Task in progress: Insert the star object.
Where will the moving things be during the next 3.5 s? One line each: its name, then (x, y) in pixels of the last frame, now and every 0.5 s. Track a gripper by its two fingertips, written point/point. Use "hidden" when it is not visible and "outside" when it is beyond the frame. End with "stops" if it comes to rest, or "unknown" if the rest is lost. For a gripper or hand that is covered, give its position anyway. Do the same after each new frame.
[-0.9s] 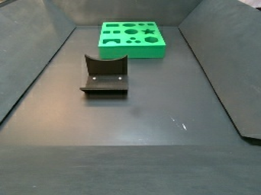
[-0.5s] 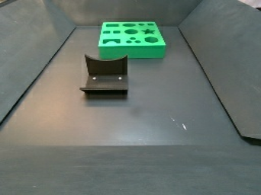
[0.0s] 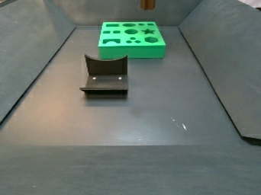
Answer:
brown star peg: (148, 2) (144, 9) (147, 16) (150, 19) (154, 20) (157, 24) (159, 28) (161, 30)
green shape-sorting block: (132, 39) (132, 39) (132, 39) (134, 40) (137, 40) (140, 41) (143, 41) (144, 42)
robot gripper: outside (139, 5)/(152, 5) (141, 13)/(154, 12) (145, 16)/(158, 15) (149, 19)/(162, 18) (151, 24)/(164, 22) (153, 28)/(166, 27) (154, 31)/(167, 29)

